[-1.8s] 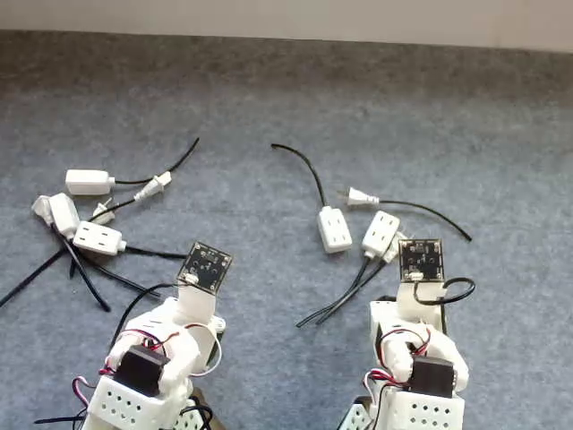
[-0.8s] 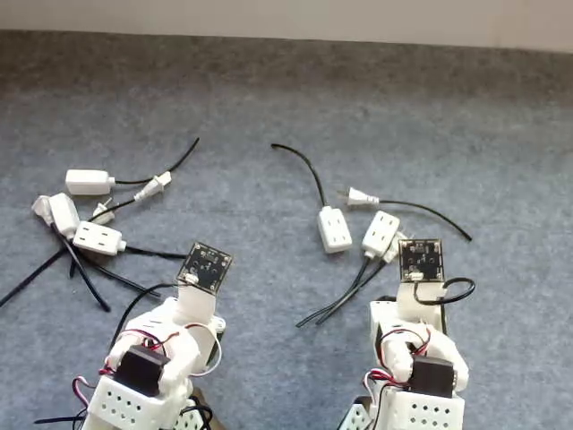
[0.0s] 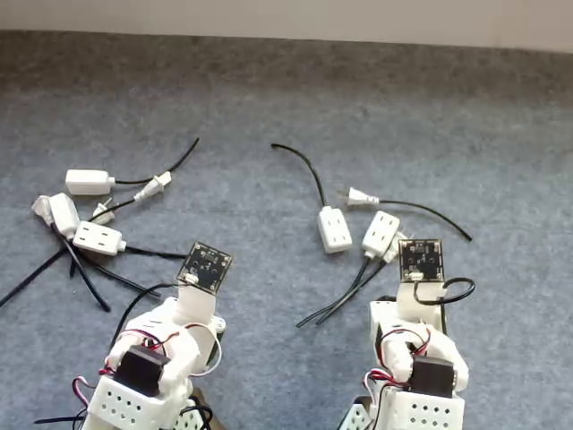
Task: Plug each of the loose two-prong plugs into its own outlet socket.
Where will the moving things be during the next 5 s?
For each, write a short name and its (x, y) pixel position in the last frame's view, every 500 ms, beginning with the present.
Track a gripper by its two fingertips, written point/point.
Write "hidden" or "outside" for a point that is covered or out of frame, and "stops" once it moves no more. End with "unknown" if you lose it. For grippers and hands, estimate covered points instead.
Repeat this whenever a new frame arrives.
right gripper: (399, 307)/(407, 307) (399, 307)/(407, 307) (399, 307)/(407, 307) (399, 307)/(407, 307) (399, 307)/(407, 307) (399, 307)/(407, 307) (399, 307)/(407, 307) (399, 307)/(407, 307) (399, 307)/(407, 307) (399, 307)/(407, 307) (399, 270)/(406, 269)

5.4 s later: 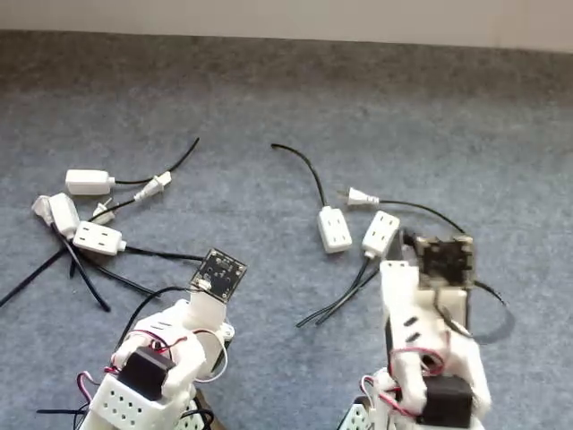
white outlet socket with black cord: (380, 236) (380, 236) (378, 236) (371, 231) (357, 212) (300, 219) (277, 240) (278, 239) (277, 238) stops
left gripper: (205, 321)/(212, 324) (205, 321)/(212, 324) (205, 321)/(212, 324) (205, 321)/(212, 324) (205, 321)/(212, 324) (205, 321)/(212, 324) (205, 321)/(212, 324) (205, 321)/(212, 324) (196, 302)/(205, 305) (126, 243)/(146, 241) (35, 182)/(71, 176)
right gripper: (398, 232)/(406, 231) (390, 217)/(412, 222) (360, 222)/(397, 233) (358, 222)/(388, 230) (345, 202)/(374, 210) (288, 208)/(317, 217) (261, 216)/(293, 223) (289, 190)/(321, 192) (365, 204)/(388, 203) (402, 258)/(414, 259) (383, 295)/(392, 295)

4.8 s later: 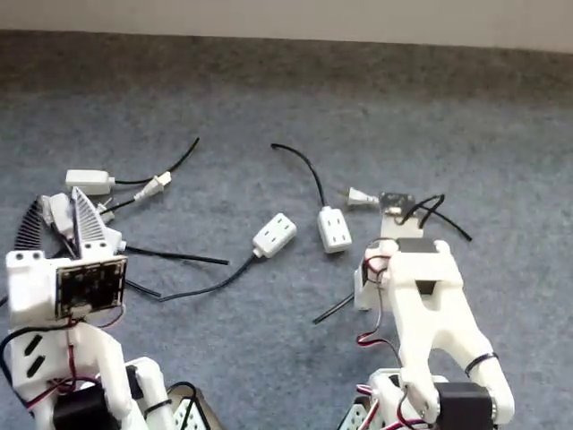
white two-prong plug with black cord: (151, 187) (151, 187) (151, 187) (151, 187) (151, 187) (149, 186) (148, 184) (147, 184) (152, 175) hidden hidden
left gripper: (39, 198)/(75, 187) (30, 159)/(65, 160) (61, 143)/(87, 164) (115, 167)/(133, 191) (141, 179)/(157, 208) (143, 181)/(159, 208) (139, 173)/(152, 194) (141, 175)/(151, 189) (148, 169)/(157, 180) (149, 134)/(161, 146) (161, 140)/(175, 153)

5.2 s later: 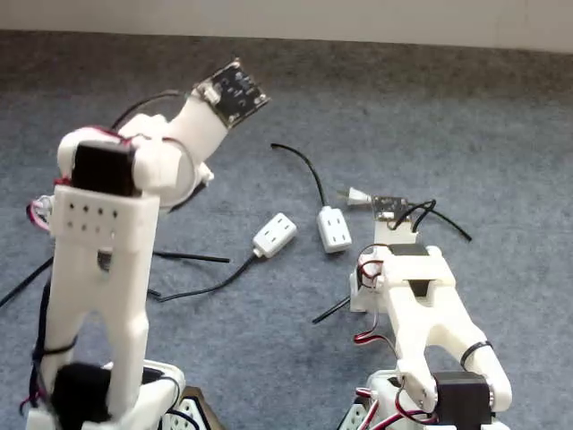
white two-prong plug with black cord: hidden (227, 199) (226, 196) (245, 198) (259, 201) (259, 202) hidden (263, 200) stops
left gripper: (170, 158)/(184, 170) (203, 190)/(221, 199) (217, 192)/(242, 194) (236, 194)/(264, 193) (250, 197)/(278, 197) (251, 197)/(278, 197) (251, 197)/(278, 197) (255, 193)/(276, 195) (260, 192)/(278, 196) stops
right gripper: (381, 297)/(389, 297) (381, 297)/(389, 297) (380, 295)/(388, 295) (391, 233)/(400, 233) (362, 162)/(372, 160) (263, 189)/(273, 185) (236, 211)/(245, 205) (284, 199)/(293, 194) (306, 158)/(315, 154) (262, 169)/(270, 164) (313, 190)/(322, 187)

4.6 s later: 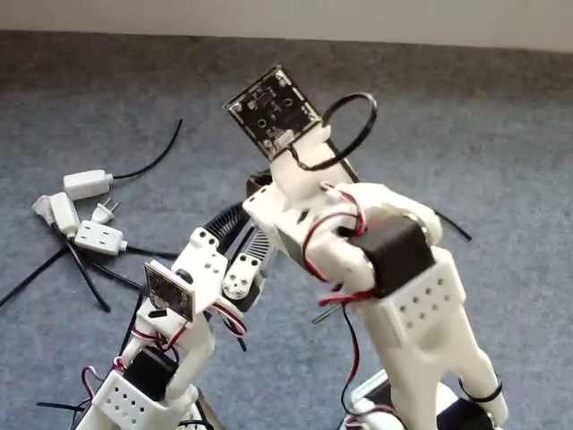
white two-prong plug with black cord: (265, 203) (267, 202) (265, 204) (266, 201) (257, 200) (249, 203) (257, 205) (257, 202) (261, 200) (245, 191) (234, 176)
left gripper: (261, 193)/(278, 198) (262, 193)/(280, 197) (260, 195)/(278, 199) (260, 193)/(278, 197) (251, 193)/(269, 197) (243, 198)/(261, 201) (252, 200)/(269, 204) (252, 197)/(269, 201) (256, 195)/(273, 199) (239, 187)/(257, 191) (228, 172)/(246, 172)
right gripper: (250, 178)/(258, 174) (329, 193)/(338, 190) (258, 167)/(266, 162) (299, 172)/(307, 168) (355, 187)/(363, 185) (381, 197)/(390, 195) (321, 182)/(329, 179) (269, 177)/(277, 173) (290, 200)/(298, 197) (353, 222)/(362, 220) (406, 250)/(415, 252)

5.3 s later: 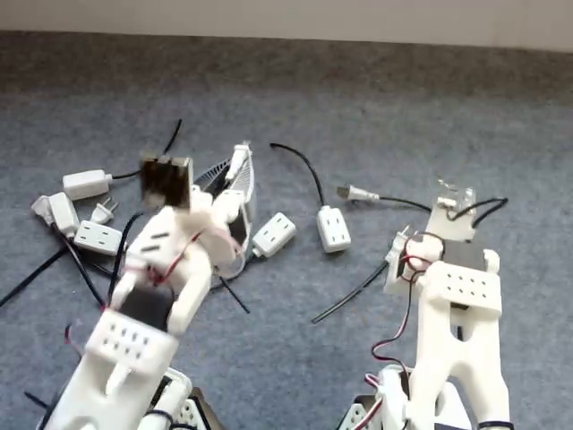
white two-prong plug with black cord: (237, 164) (229, 199) (252, 206) (261, 209) (275, 222) (279, 223) (277, 226) (282, 230) (283, 226) (282, 220) (281, 219)
left gripper: (232, 159)/(251, 154) (220, 193)/(238, 189) (244, 203)/(261, 197) (252, 212)/(265, 198) (267, 225)/(279, 211) (271, 227)/(284, 213) (269, 230)/(283, 218) (273, 233)/(287, 221) (274, 230)/(288, 218) (274, 225)/(288, 213) (273, 225)/(288, 214)
right gripper: (414, 277)/(423, 279) (407, 297)/(415, 301) stops

